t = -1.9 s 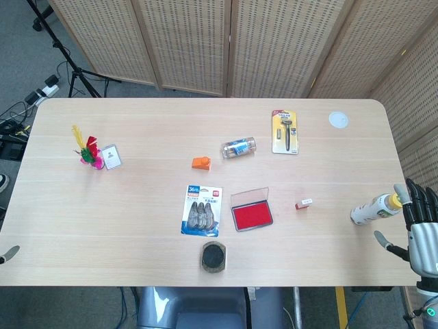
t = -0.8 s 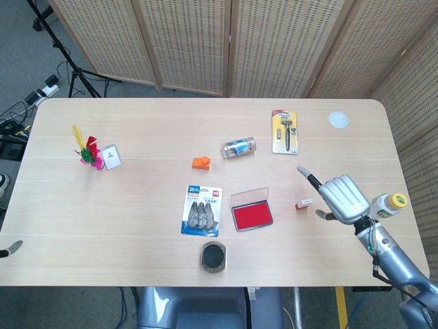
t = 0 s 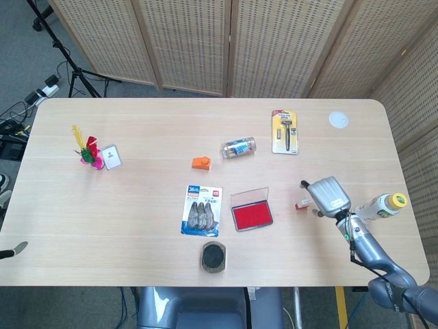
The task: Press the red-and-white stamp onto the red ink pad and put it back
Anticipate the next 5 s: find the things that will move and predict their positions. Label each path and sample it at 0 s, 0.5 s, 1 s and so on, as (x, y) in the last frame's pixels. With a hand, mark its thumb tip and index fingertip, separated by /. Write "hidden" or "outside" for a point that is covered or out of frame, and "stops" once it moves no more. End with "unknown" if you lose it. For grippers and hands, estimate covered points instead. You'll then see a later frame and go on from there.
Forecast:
red-and-white stamp: (304, 204) (304, 204) (304, 204) (304, 204) (304, 204) (303, 204) (301, 205) (293, 209) (277, 214) (260, 216) (252, 215)
right robot hand: (313, 211)/(301, 186) (311, 209)/(300, 188) (309, 207)/(301, 189) (309, 204)/(304, 192) (308, 204)/(305, 194) (306, 204)/(304, 198) (304, 206)/(302, 199) (297, 210)/(295, 204) (281, 216)/(278, 209) (263, 218)/(260, 210) (256, 217)/(252, 210)

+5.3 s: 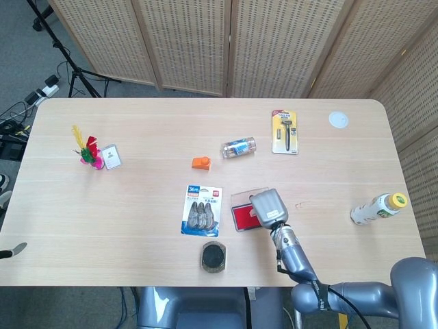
red-and-white stamp: (254, 213) (252, 215) (253, 215) (254, 216) (254, 216) (253, 217) (256, 213) (279, 198) (302, 199) (308, 202) (308, 203)
right robot hand: (257, 215)/(254, 208) (255, 217)/(253, 210) (256, 218)/(254, 210) (257, 218)/(255, 210) (257, 218)/(255, 210) (255, 219)/(253, 211) (259, 215)/(257, 208) (283, 200)/(282, 193) (306, 200)/(305, 194) (312, 204)/(311, 197) (312, 205)/(311, 198)

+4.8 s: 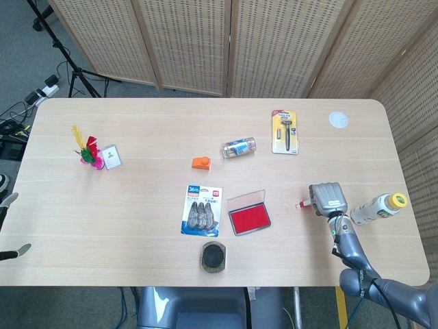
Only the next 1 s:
right robot hand: (312, 204)/(311, 197) (312, 206)/(310, 198) (313, 204)/(308, 188)

